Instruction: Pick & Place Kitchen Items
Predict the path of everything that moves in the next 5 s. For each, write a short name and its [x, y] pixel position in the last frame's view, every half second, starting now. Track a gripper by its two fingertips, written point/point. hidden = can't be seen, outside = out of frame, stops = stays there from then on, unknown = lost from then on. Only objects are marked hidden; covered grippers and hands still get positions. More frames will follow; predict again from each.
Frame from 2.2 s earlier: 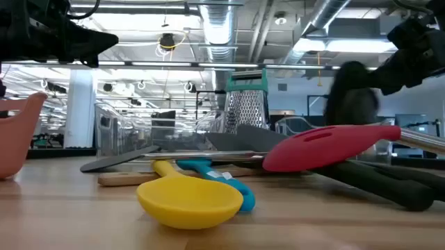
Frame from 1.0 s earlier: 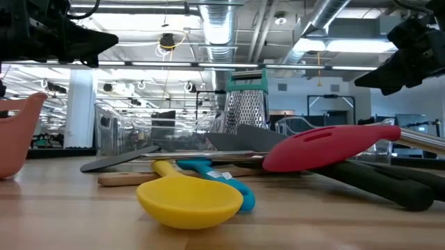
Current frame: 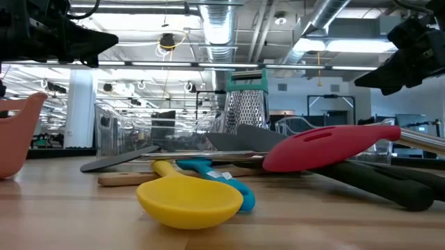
robot's left gripper: [118, 41]/[117, 40] [118, 41]/[117, 40] [118, 41]/[117, 40] [118, 40]/[117, 40] [118, 38]/[117, 38] [118, 37]/[117, 37] [118, 36]/[117, 36] [118, 35]/[117, 35] [117, 35]/[117, 34] [116, 27]/[116, 27] [120, 32]/[120, 32]
robot's right gripper: [355, 84]/[355, 84] [355, 84]/[355, 84] [355, 84]/[355, 84] [355, 84]/[355, 84] [355, 84]/[355, 84] [353, 76]/[353, 76] [350, 57]/[350, 57] [350, 56]/[350, 56] [350, 60]/[350, 60] [349, 53]/[349, 53] [341, 48]/[341, 48]

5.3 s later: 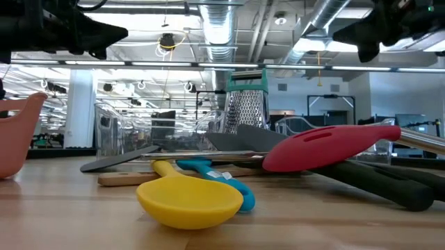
red slotted spoon: [355, 146] [355, 146] [355, 146] [355, 146] [355, 146] [355, 146] [355, 146] [377, 107] [405, 58] [432, 10] [399, 26]
robot's left gripper: [128, 35]/[128, 34] [132, 38]/[132, 38] [132, 34]/[131, 34] [132, 34]/[131, 34] [132, 34]/[132, 34] [132, 34]/[132, 34] [132, 36]/[132, 36] [135, 47]/[135, 46] stops
robot's right gripper: [333, 37]/[333, 37] [336, 60]/[336, 60] [333, 68]/[333, 68] [387, 68]/[387, 68] outside/[443, 99] outside/[437, 143] outside/[443, 177] outside outside outside outside

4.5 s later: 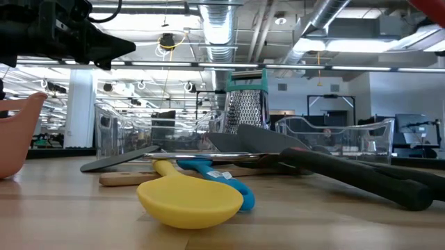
red slotted spoon: [432, 10] [399, 26] [357, 36] [334, 52] [307, 74] [315, 94] [324, 115] [327, 123] [331, 130] [333, 140] [335, 142]
clear plastic bin: [335, 142] [335, 142] [335, 142] [335, 142] [335, 142] [335, 142] [335, 142] [339, 142] [343, 142] stops
robot's right gripper: outside outside [337, 17]/[341, 17] [313, 48]/[316, 47] [297, 73]/[300, 71] [298, 106]/[301, 103] [310, 116]/[313, 113] [310, 120]/[312, 118] [319, 131]/[322, 129] [313, 134]/[321, 126] [305, 120]/[312, 112]

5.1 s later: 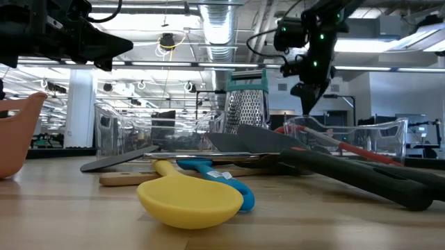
robot's left gripper: [132, 45]/[132, 45] [132, 45]/[132, 45] [132, 45]/[132, 45] [132, 45]/[132, 45] [132, 43]/[132, 43] [132, 42]/[132, 42] [131, 32]/[131, 32] [177, 35]/[177, 35] [207, 22]/[207, 22] outside [225, 64]/[225, 64]
robot's right gripper: [304, 113]/[310, 106] [315, 90]/[315, 89] [294, 38]/[294, 38] outside outside outside [339, 10]/[339, 10] [336, 22]/[336, 22] [336, 24]/[336, 24] stops

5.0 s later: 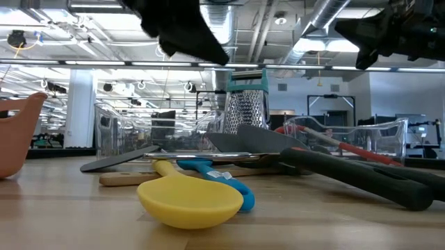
shiny steel knife: [217, 155] [217, 155] [217, 155] [217, 155] [217, 155] [217, 155] [217, 155] [217, 156] [217, 156] [219, 155] [219, 131]
blue-handled utensil: [218, 181] [218, 181] [218, 181] [218, 181] [218, 181] [218, 181] [220, 181] [227, 181] [228, 181] [233, 181] [237, 181]
robot's left gripper: [225, 64]/[225, 64] [233, 91]/[236, 84] [292, 75]/[295, 68] [284, 106]/[286, 104] [257, 121]/[259, 120] [236, 144]/[241, 143] [230, 149]/[236, 148] [223, 164]/[229, 164] [231, 162]/[236, 162] [234, 169]/[238, 169] [237, 151]/[237, 151]

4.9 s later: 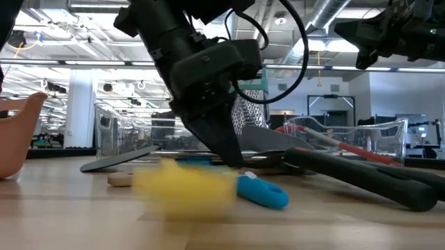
shiny steel knife: [221, 153] [210, 43] [122, 11] [74, 6] [70, 15] [70, 29] [70, 42] [90, 8] [59, 44] [38, 92] [25, 91]
robot's left gripper: [236, 165]/[237, 165] [244, 38]/[244, 38] outside [76, 31]/[76, 29] [14, 39]/[14, 37] outside [6, 43]/[6, 42] [78, 14]/[78, 14] outside outside outside

